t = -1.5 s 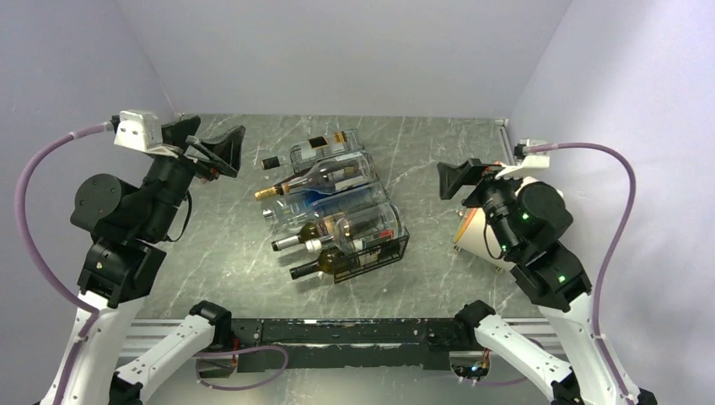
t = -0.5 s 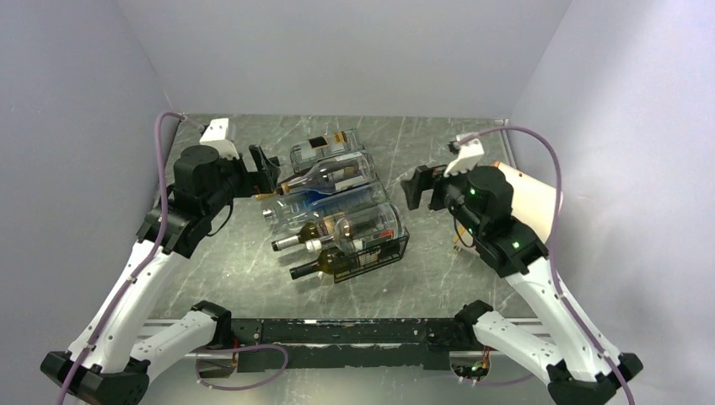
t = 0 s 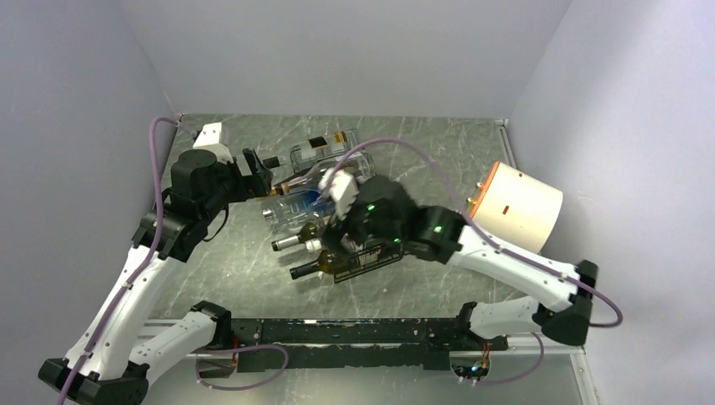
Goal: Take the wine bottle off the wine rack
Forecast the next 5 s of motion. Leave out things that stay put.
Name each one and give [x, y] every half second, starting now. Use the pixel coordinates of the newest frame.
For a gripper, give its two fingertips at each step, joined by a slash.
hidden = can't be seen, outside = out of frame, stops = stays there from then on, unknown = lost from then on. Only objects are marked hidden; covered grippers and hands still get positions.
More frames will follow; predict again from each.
clear bottle with white cap and red-green label: [360, 227] [360, 227] [360, 227] [360, 227] [360, 227] [358, 227] [348, 229] [345, 225] hidden hidden [416, 133]
robot's left gripper: [236, 177]/[271, 172] [231, 179]/[266, 174] [225, 181]/[261, 176] [220, 183]/[256, 178] stops
robot's right gripper: [322, 242]/[341, 208] [321, 269]/[325, 233] [323, 257]/[320, 226] [318, 246]/[315, 219] [321, 238]/[318, 220] [319, 237]/[317, 227] [309, 237]/[309, 226] [312, 219]/[319, 207] [361, 135]/[374, 129] [421, 90]/[433, 90] [419, 102]/[429, 104]

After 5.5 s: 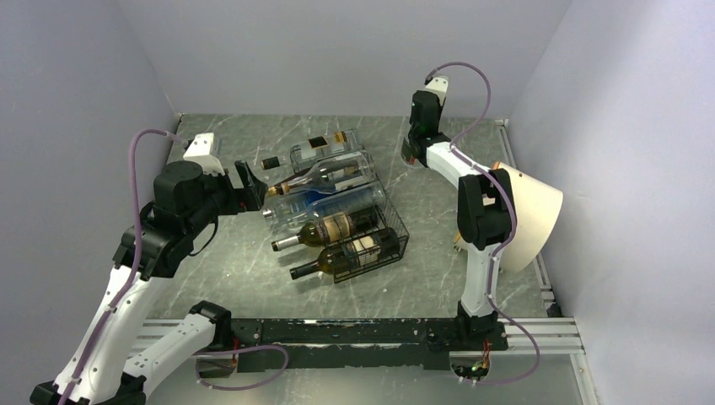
robot's left gripper: [231, 187]/[266, 185] [232, 188]/[266, 186] [233, 188]/[267, 186] [245, 155]/[280, 157] [191, 93]/[226, 86] [200, 107]/[235, 104] [201, 110]/[236, 105] stops
robot's right gripper: [423, 109]/[432, 111] [423, 108]/[434, 110] [417, 88]/[449, 95] [406, 125]/[439, 125] [307, 198]/[333, 173] [290, 246]/[289, 210] [294, 230]/[287, 201] [297, 217]/[294, 206] [297, 214]/[295, 204] [293, 192]/[296, 180] [307, 169]/[316, 160]

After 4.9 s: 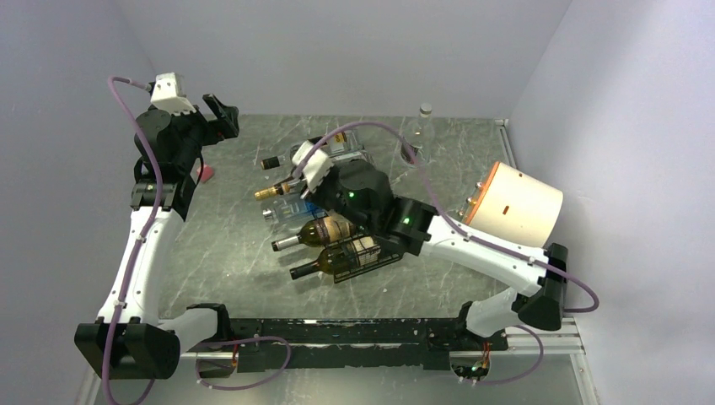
clear uncapped glass bottle: hidden [387, 151] hidden hidden hidden hidden [427, 153] stops
robot's right gripper: [301, 179]/[309, 169] [385, 94]/[399, 94] [427, 96]/[439, 98] [433, 108]/[443, 111] [430, 116]/[439, 119] [421, 115]/[449, 122] [430, 115]/[466, 119] [379, 169]/[413, 150] [315, 214]/[325, 181] [292, 202]/[290, 175] [290, 188]/[290, 165]

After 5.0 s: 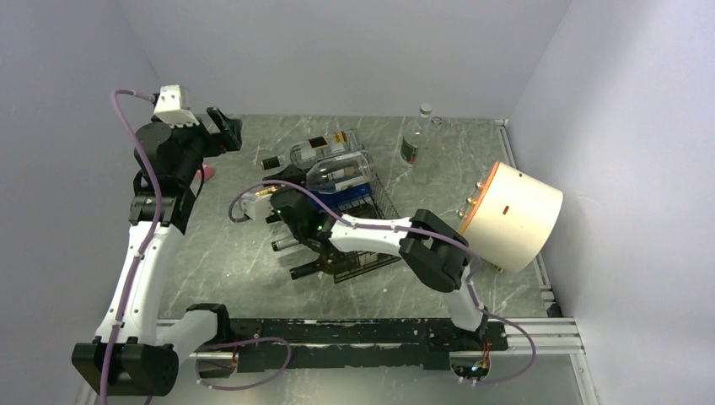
clear wine bottle with dark stopper: [333, 175] [333, 173] [333, 172] [335, 173] [341, 173] hidden [393, 151] hidden [429, 172] stops
robot's right gripper: [290, 189]/[290, 166] [294, 187]/[294, 174] [295, 174]/[297, 164] [314, 171]/[321, 160] [317, 162]/[327, 154] [329, 142]/[341, 135] [403, 100]/[418, 98] [428, 134]/[440, 135] [435, 146]/[446, 148] stops

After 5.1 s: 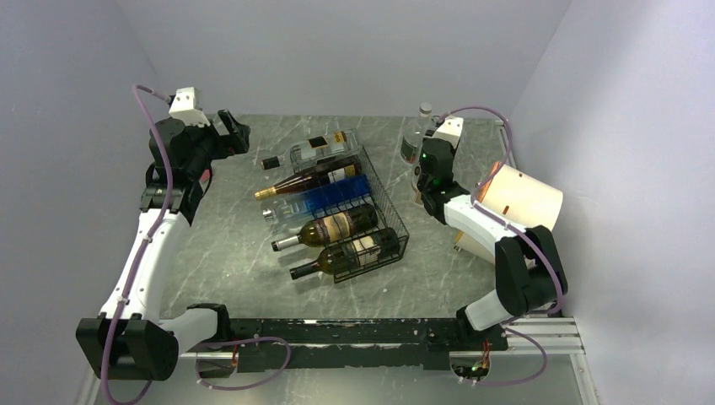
robot's left gripper: [216, 131]/[249, 128] [225, 134]/[257, 131] [227, 134]/[258, 131] [226, 134]/[258, 132] [211, 131]/[246, 127] [204, 132]/[239, 126] [201, 132]/[236, 126] [205, 133]/[239, 127] [210, 134]/[243, 128] stops
robot's right gripper: [434, 143]/[445, 146] [424, 131]/[458, 138] [394, 130]/[431, 128] [307, 192]/[325, 160] [280, 188]/[286, 155] [273, 176]/[273, 148] [275, 160]/[274, 150] [278, 157]/[278, 149] [294, 145]/[299, 136] [321, 127]/[330, 120] [392, 116]/[405, 113]

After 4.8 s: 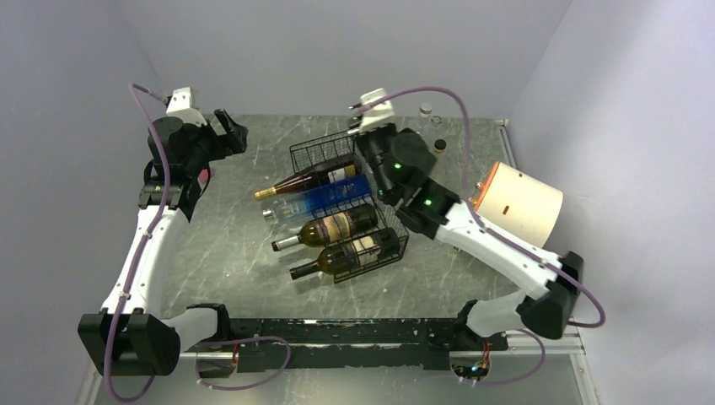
robot's left gripper: [214, 134]/[246, 129] [218, 136]/[249, 130] [222, 138]/[252, 132] [223, 138]/[252, 132] [224, 138]/[253, 133] [225, 138]/[255, 133] [230, 139]/[258, 134] [252, 145]/[280, 142] [233, 177]/[264, 173] [216, 183]/[250, 178] [209, 189]/[244, 184]
robot's right gripper: [358, 111]/[370, 107] [411, 143]/[424, 140] [423, 159]/[435, 159] [432, 167]/[443, 168] [434, 167]/[444, 169] [422, 160]/[453, 164] [418, 158]/[456, 160] [428, 168]/[466, 168] [408, 168]/[445, 164] [349, 191]/[382, 174] [307, 250]/[327, 217]

